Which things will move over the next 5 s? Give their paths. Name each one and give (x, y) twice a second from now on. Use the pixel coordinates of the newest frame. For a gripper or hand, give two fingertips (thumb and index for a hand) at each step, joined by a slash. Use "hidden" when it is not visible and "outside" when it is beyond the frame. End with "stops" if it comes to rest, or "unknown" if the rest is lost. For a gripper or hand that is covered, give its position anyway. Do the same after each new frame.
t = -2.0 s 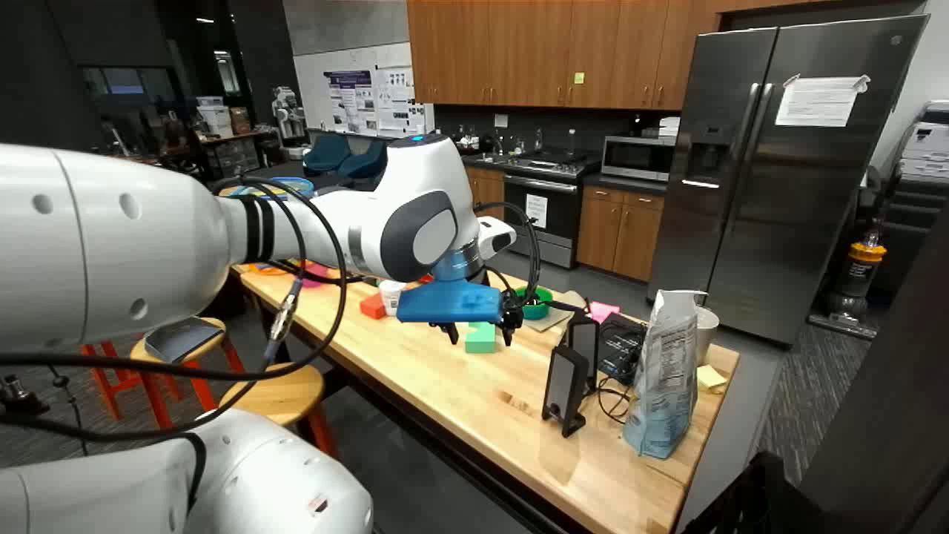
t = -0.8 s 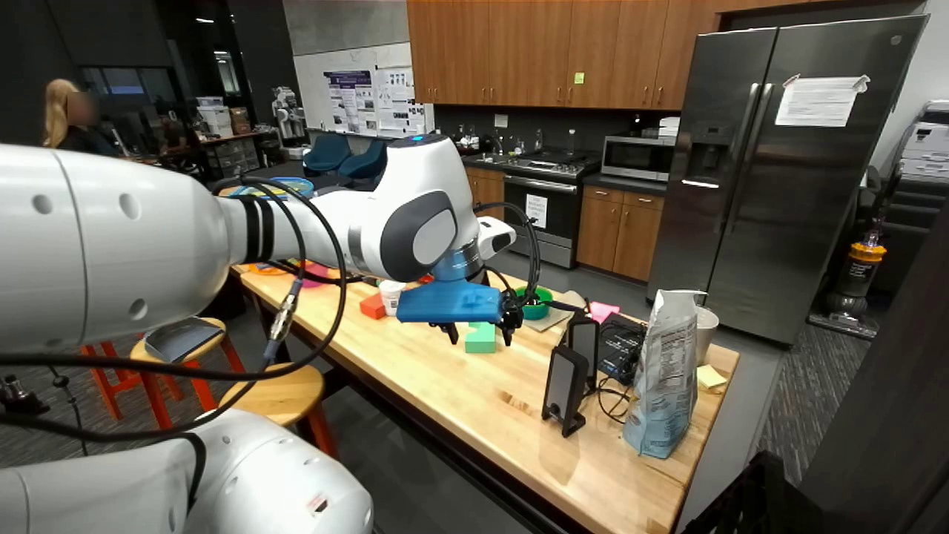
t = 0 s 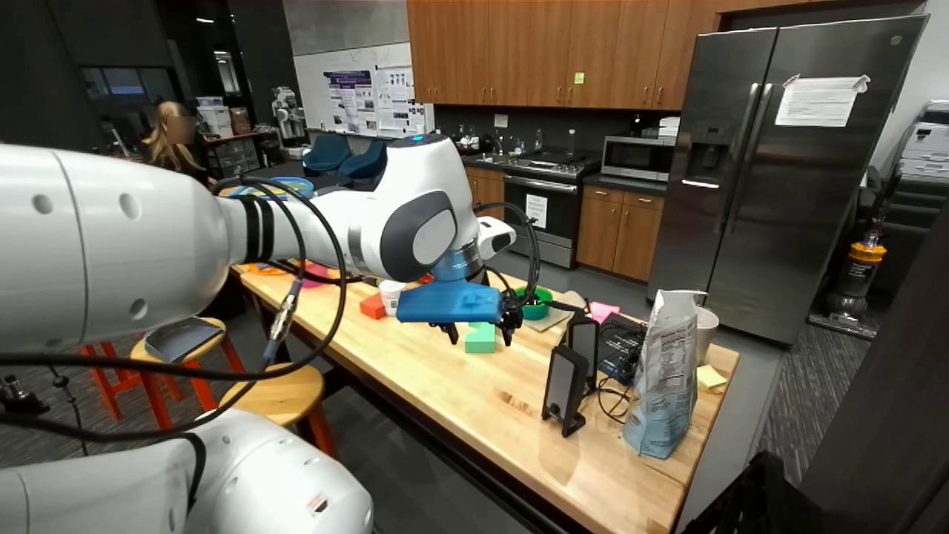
hand on the left: outside outside outside outside outside outside outside (642, 276)/(638, 285) (851, 369)/(839, 380) outside outside
hand on the right: outside outside outside outside outside outside (516, 184)/(513, 191) (654, 206)/(651, 214) outside outside outside
gripper: (509, 343)/(460, 342) (518, 322)/(473, 318) (523, 308)/(481, 303) (523, 312)/(485, 303) (518, 324)/(491, 309) (512, 332)/(491, 313) (512, 335)/(495, 315) (509, 346)/(495, 325) (492, 361)/(482, 338) (495, 348)/(476, 327) (507, 339)/(473, 326)

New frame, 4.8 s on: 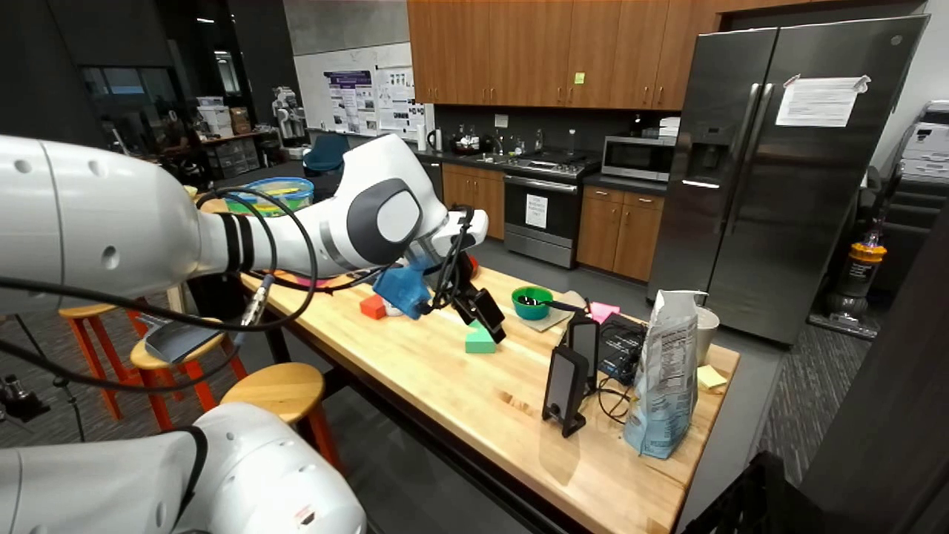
gripper: (503, 339)/(474, 323) (505, 343)/(465, 333) (483, 342)/(442, 338) (479, 307)/(443, 311) (502, 313)/(468, 316) (511, 327)/(477, 328) (499, 334)/(466, 330) (494, 336)/(461, 331) (501, 338)/(468, 334) (499, 343)/(467, 336) (487, 342)/(455, 333)

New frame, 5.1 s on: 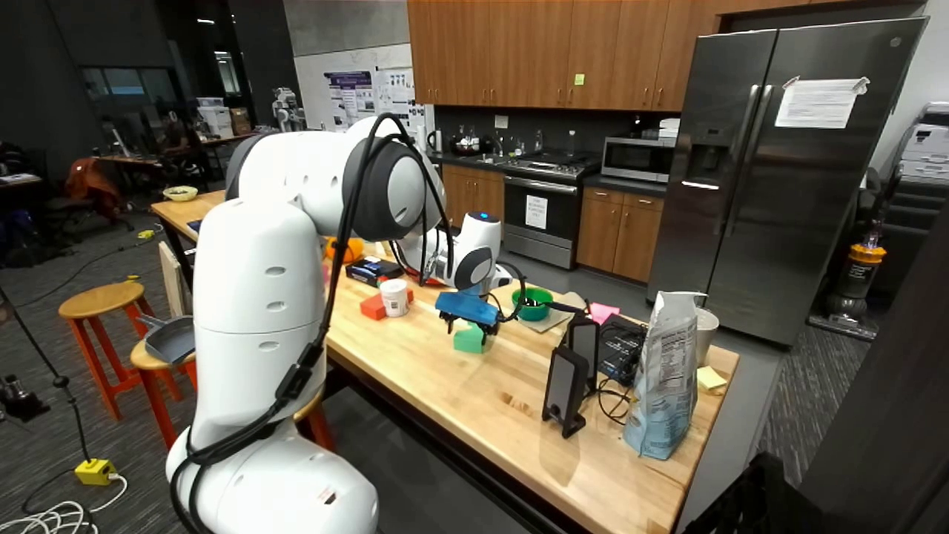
green foam block: (473, 332) (468, 332) (468, 332) (470, 331) (472, 330) (471, 329) (468, 329) (464, 329) (444, 326) (428, 324) (436, 325)
gripper: (483, 342)/(452, 333) (477, 342)/(446, 333) (477, 341)/(445, 333) (487, 335)/(455, 331) (489, 330)/(457, 326) (488, 324)/(458, 319) (483, 330)/(453, 326) (479, 334)/(449, 330) (460, 329)/(430, 325) (438, 323)/(408, 321) (434, 319)/(404, 318)

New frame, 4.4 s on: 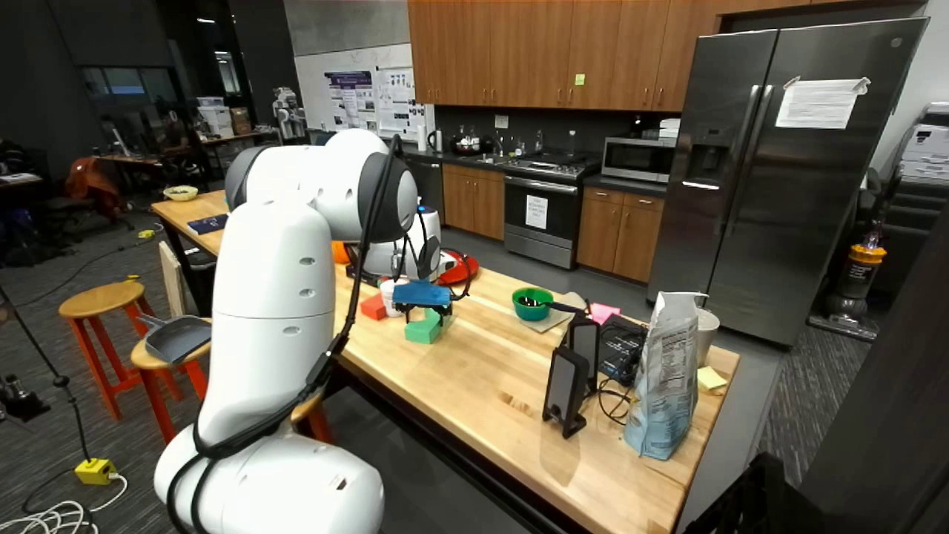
green foam block: (427, 323) (434, 325) (441, 327) (447, 328) stops
gripper: (441, 324)/(411, 322) (432, 321)/(401, 319) (463, 318)/(434, 320) (473, 335)/(443, 336) (452, 341)/(423, 336) (452, 336)/(422, 332) (466, 331)/(435, 330) (481, 326)/(450, 324) (480, 331)/(450, 329) (478, 336)/(448, 331) (471, 330)/(441, 325)

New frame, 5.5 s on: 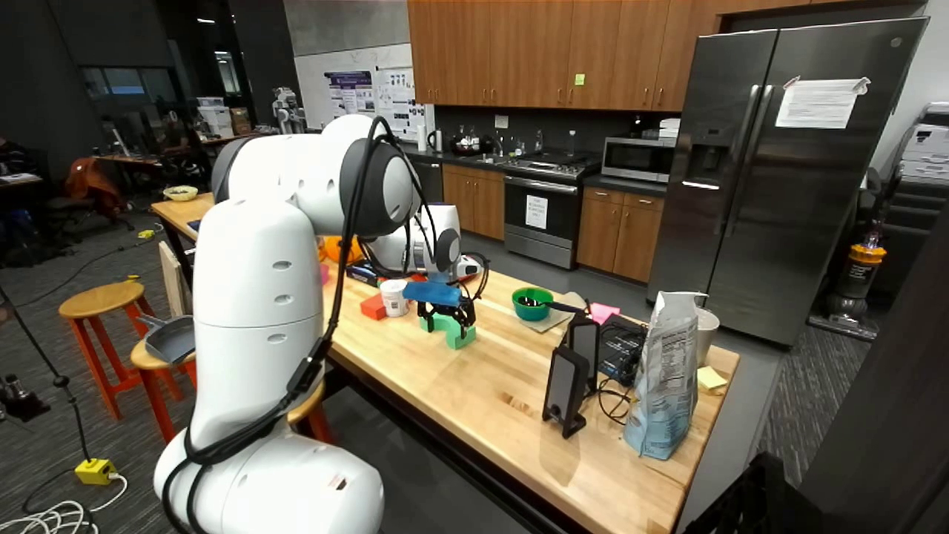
green foam block: (449, 329) (449, 327) (437, 319) stops
gripper: (463, 337)/(434, 331) (460, 342)/(431, 335) (436, 331)/(407, 321) (422, 328)/(393, 317) (425, 321)/(395, 314) (449, 300)/(418, 298) (446, 300)/(415, 299) (444, 310)/(413, 309) (442, 319)/(411, 317) (446, 312)/(416, 308) (448, 324)/(418, 320)

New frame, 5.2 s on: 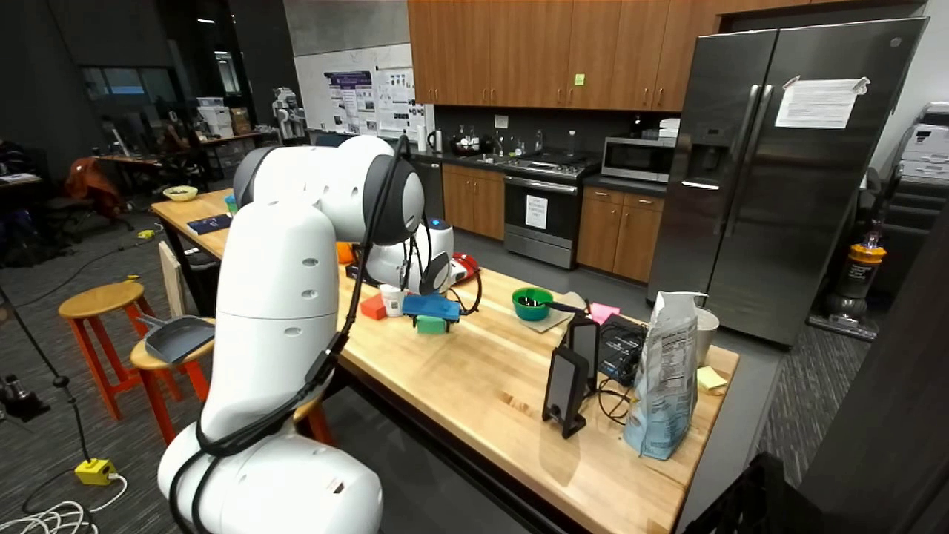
gripper: (447, 329)/(417, 325) (437, 326)/(407, 321) (425, 325)/(395, 321) (415, 321)/(385, 319) (415, 320)/(384, 319) (433, 306)/(402, 308) (438, 306)/(407, 308) (430, 308)/(399, 308) (419, 312)/(389, 309) (421, 318)/(390, 315) (412, 319)/(381, 314)

